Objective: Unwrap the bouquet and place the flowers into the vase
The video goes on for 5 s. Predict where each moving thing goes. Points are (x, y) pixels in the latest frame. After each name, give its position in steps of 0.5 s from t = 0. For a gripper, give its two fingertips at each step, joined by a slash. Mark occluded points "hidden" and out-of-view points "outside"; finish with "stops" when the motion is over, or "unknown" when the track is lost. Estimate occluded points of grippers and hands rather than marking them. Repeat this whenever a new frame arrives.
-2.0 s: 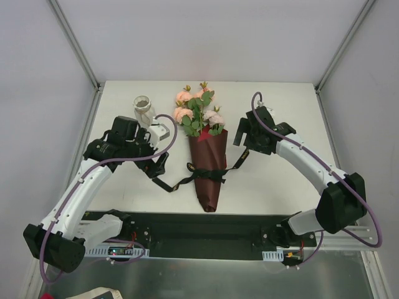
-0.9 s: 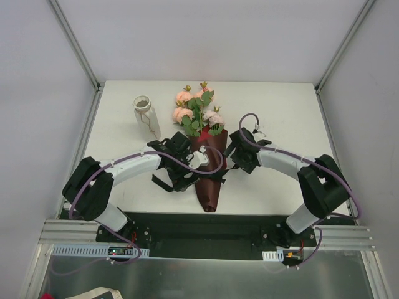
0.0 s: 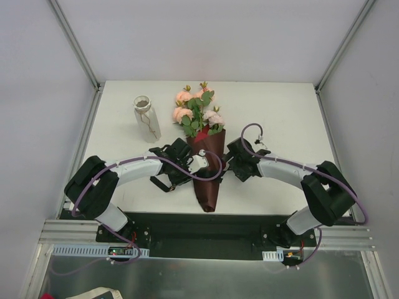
black ribbon: (201, 174) (201, 174) (203, 169) (205, 171) (208, 174) (213, 173) stops
brown and red wrapping paper: (206, 164) (207, 164) (216, 163) (218, 163) (218, 163) (218, 163) (218, 163) (218, 163) (218, 159) stops
pale pink rose stem: (213, 142) (213, 142) (220, 142) (222, 142) (222, 142) (222, 142) (222, 142) (222, 142) (221, 139) stops
robot's left gripper: (178, 175)/(181, 183) (178, 177)/(179, 180) (168, 169)/(169, 170) (117, 155)/(117, 156) (96, 157)/(117, 167) (98, 163)/(120, 170) stops
robot's right gripper: (225, 161)/(236, 174) (225, 167)/(229, 172) (247, 161)/(247, 161) (285, 157)/(285, 157) (265, 147)/(288, 153) (209, 201)/(222, 181) (207, 204)/(214, 184) (211, 199)/(216, 180) (207, 185)/(214, 169) (208, 167)/(230, 160) (216, 184)/(231, 170)

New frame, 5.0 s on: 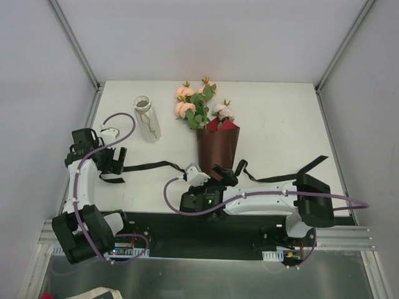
brown and red wrapping paper: (218, 158) (218, 158) (219, 158) (224, 159) (240, 167) (242, 167) (239, 167) (235, 168) (225, 168) (214, 169) (213, 169)
robot's left gripper: (100, 163)/(122, 168) (100, 163)/(122, 168) (100, 162)/(122, 168) (100, 162)/(121, 168) (97, 156)/(120, 163) (100, 154)/(122, 162) (99, 152)/(121, 160) (99, 152)/(122, 160) (94, 150)/(118, 157) (95, 147)/(119, 156) (157, 152)/(167, 170)
robot's right gripper: (215, 184)/(230, 170) (210, 186)/(222, 171) (212, 179)/(223, 165) (206, 158)/(225, 152) (243, 141)/(267, 145) (252, 150)/(270, 158) (255, 156)/(258, 158) (222, 140)/(222, 140) (158, 161)/(171, 153) (157, 154)/(175, 143) (220, 136)/(238, 134)

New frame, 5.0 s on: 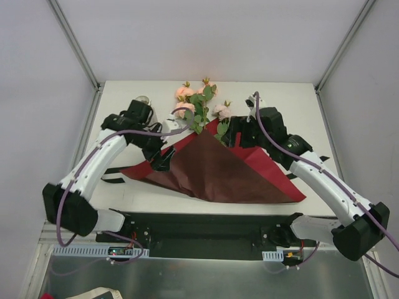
brown and red wrapping paper: (213, 169) (213, 169) (213, 168) (212, 168) (211, 169) (210, 178) (207, 192) (206, 199) (206, 199) (206, 199) (210, 199)
robot's left gripper: (160, 153)/(170, 170) (179, 141)/(189, 155) (184, 150)/(187, 153) (187, 149)/(187, 150) (188, 163)/(189, 164) (176, 208)/(175, 210) (175, 184)/(166, 212) (138, 139)/(149, 164) (87, 139)/(111, 143) (99, 150)/(120, 151) (104, 159)/(124, 159)
robot's right gripper: (222, 138)/(240, 136) (229, 146)/(247, 144) (236, 141)/(253, 141) (237, 140)/(252, 141) (245, 129)/(259, 131) (217, 145)/(228, 143) (218, 179)/(233, 173) (213, 133)/(226, 131) (213, 140)/(225, 138) (217, 144)/(226, 143) (224, 144)/(224, 144)

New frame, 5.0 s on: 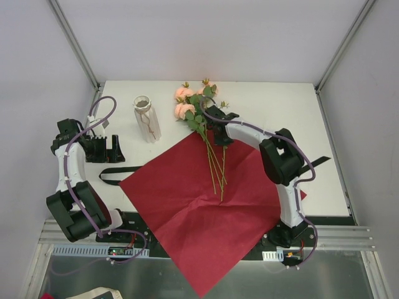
pale pink rose stem: (223, 138) (221, 97) (173, 51) (151, 34) (143, 45) (140, 77) (140, 97) stops
peach rose stem with two blooms: (199, 135) (196, 135) (196, 135) (196, 135) (196, 135) (196, 135) (196, 135) (196, 135) (196, 135) (192, 124) (178, 93)
robot's right gripper: (225, 144)/(225, 144) (222, 107)/(222, 107) (169, 59)/(169, 59) (146, 36)/(146, 36) (142, 56)/(142, 56) (138, 90)/(144, 86) (165, 110)/(180, 100) (194, 135)/(203, 131) (196, 144)/(202, 141) (196, 143)/(197, 143) (189, 120)/(190, 120)

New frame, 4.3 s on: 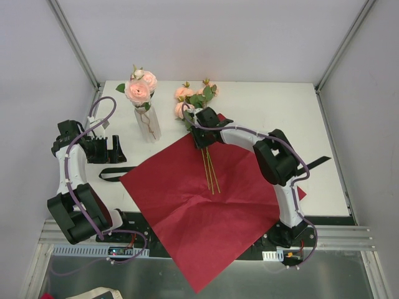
pale pink rose stem: (140, 97) (140, 97) (140, 97) (139, 96) (135, 91) (127, 86) (122, 85) stops
peach rose stem with two blooms: (196, 135) (183, 103) (169, 72) (155, 46) (143, 41) (139, 53) (142, 54) (152, 44) (157, 37) (142, 47) (141, 79)
robot's right gripper: (196, 147)/(201, 144) (192, 135)/(192, 135) (187, 89)/(187, 89) (145, 75)/(145, 75) (142, 58)/(142, 57) (138, 66)/(139, 66) (145, 80)/(145, 80) (149, 52)/(150, 52) (149, 57)/(149, 56) (144, 73)/(144, 73) (142, 101)/(154, 91)

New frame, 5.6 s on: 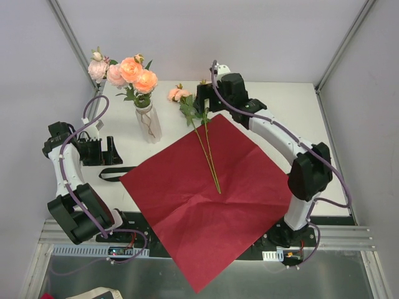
leafy peach rose stem: (193, 125) (193, 125) (193, 125) (192, 125) (194, 103) (202, 46) (145, 41) (131, 40) (119, 39) (129, 56) (139, 75)
robot's right gripper: (193, 106)/(212, 101) (199, 138)/(210, 133) (196, 136)/(205, 132) (195, 136)/(198, 134) (194, 131)/(194, 131) (196, 73)/(197, 73) (150, 72)/(150, 72) (132, 63)/(132, 63) (127, 60)/(127, 60) (129, 67)/(129, 67) (128, 89)/(131, 85)

